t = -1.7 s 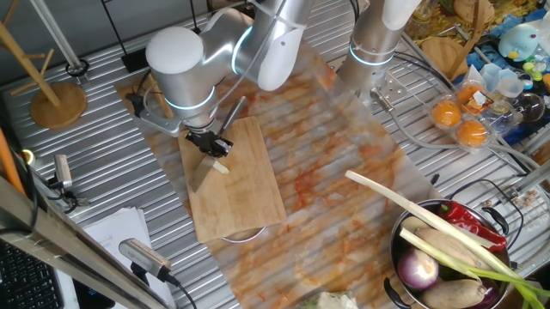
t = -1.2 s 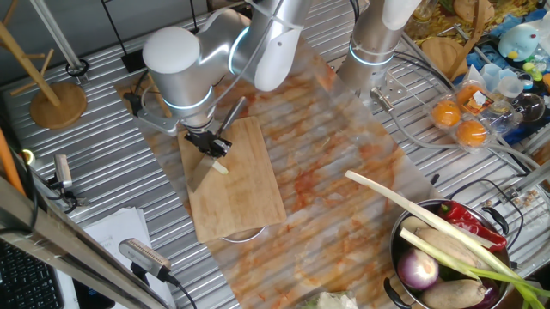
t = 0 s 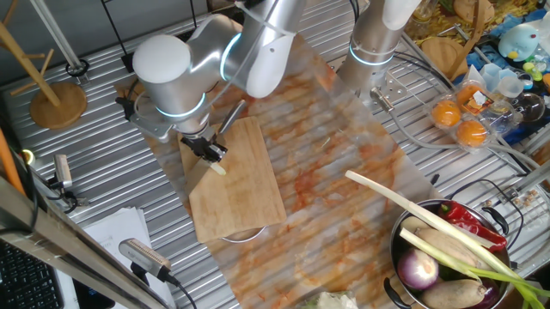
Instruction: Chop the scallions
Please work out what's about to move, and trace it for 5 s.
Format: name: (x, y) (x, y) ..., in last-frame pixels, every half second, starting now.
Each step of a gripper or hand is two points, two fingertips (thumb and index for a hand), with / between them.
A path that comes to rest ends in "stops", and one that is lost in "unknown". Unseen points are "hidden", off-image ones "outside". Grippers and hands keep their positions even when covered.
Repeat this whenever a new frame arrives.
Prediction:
gripper: (211, 160)/(211, 160) (212, 160)/(211, 160) (215, 156)/(214, 156) (213, 160)/(213, 159) (211, 164)/(211, 164) (213, 163)/(212, 163) (214, 162)/(213, 162) (216, 159)/(216, 159) (215, 159)/(215, 159) (207, 170)/(207, 170) (208, 169)/(208, 169)

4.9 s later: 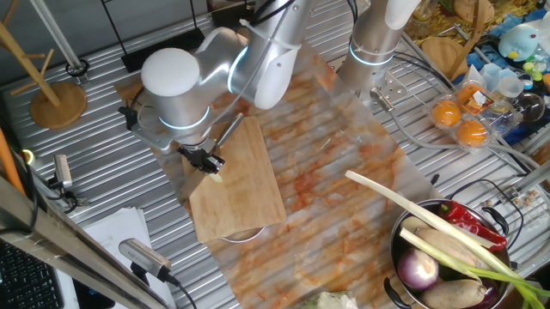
steel kitchen knife: (205, 166) (212, 158) (219, 151) (218, 152) (209, 163) (212, 161) (215, 158) (219, 150) (218, 153) (217, 157) (217, 161)
pale scallion segment: (211, 173) (218, 168) (225, 162) (225, 163) (221, 169) stops
gripper: (207, 171)/(206, 171) (214, 162)/(214, 162) (221, 154)/(221, 154) (221, 154)/(221, 154) (209, 167)/(209, 167) (208, 170)/(208, 169) (212, 165)/(212, 165) (217, 157)/(217, 157) (220, 156)/(219, 155) (220, 163)/(219, 163) (220, 165)/(220, 165)

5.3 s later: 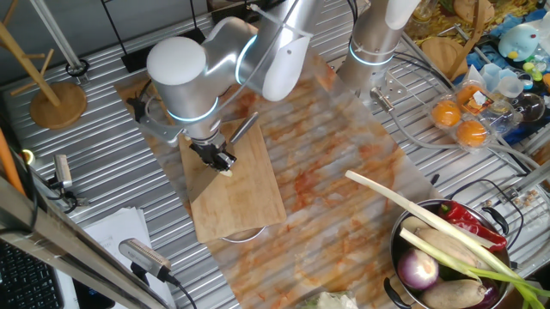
steel kitchen knife: (217, 162) (217, 162) (218, 162) (219, 163) (218, 163) (216, 162) (211, 161) (207, 160) (202, 158) (198, 157) (193, 155)
pale scallion segment: (223, 172) (223, 172) (223, 172) (224, 172) (223, 171) (221, 171) (218, 170) (215, 169) (212, 168) (209, 167) (206, 167)
gripper: (219, 169)/(219, 169) (220, 169)/(219, 169) (221, 169)/(220, 168) (221, 170)/(221, 170) (221, 170)/(220, 169) (220, 169)/(220, 169) (223, 163)/(223, 163) (228, 161)/(228, 161) (227, 167)/(227, 166) (230, 166)/(230, 166) (232, 162)/(231, 162)

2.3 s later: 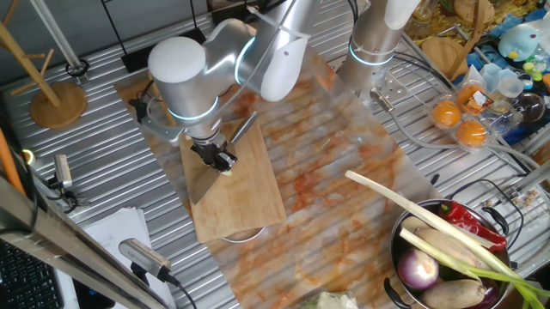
steel kitchen knife: (217, 163) (213, 162) (208, 160) (204, 159) (200, 157) (195, 156) (191, 154) (186, 153) (182, 151) (177, 150) (173, 148)
pale scallion segment: (223, 171) (219, 170) (216, 169) (213, 168) (210, 168) (207, 167) (204, 166) (201, 165) (198, 165) (195, 164) (192, 163)
gripper: (220, 170)/(220, 170) (221, 167)/(221, 167) (226, 163)/(225, 163) (228, 163)/(228, 163) (231, 165)/(231, 165) (232, 162)/(232, 162) (228, 162)/(228, 162) (218, 161)/(217, 161) (201, 159)/(200, 159) (178, 154)/(178, 154) (158, 147)/(158, 147)

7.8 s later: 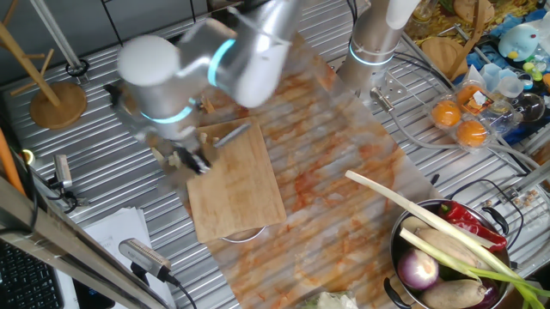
steel kitchen knife: (195, 163) (224, 177) (226, 176) (227, 177) (233, 173) (236, 174) (239, 174) stops
pale scallion segment: (178, 160) (178, 160) (178, 160) (178, 160) (178, 160) (178, 160) (181, 163) (189, 170) (198, 176) stops
small scallion piece: (172, 160) (172, 160) (172, 160) (172, 160) (172, 160) (172, 160) (171, 159) (168, 154) (166, 149) (167, 149) (172, 151)
human hand: outside outside outside outside (139, 136)/(154, 140) (171, 142)/(183, 146) (172, 145)/(182, 146) (170, 143)/(181, 141) (169, 141)/(181, 136) (169, 143)/(180, 138) (170, 148)/(178, 148)
gripper: (195, 168)/(195, 168) (225, 182)/(224, 182) (225, 183)/(225, 182) (226, 183)/(226, 182) (230, 180)/(230, 180) (236, 178)/(236, 178) stops

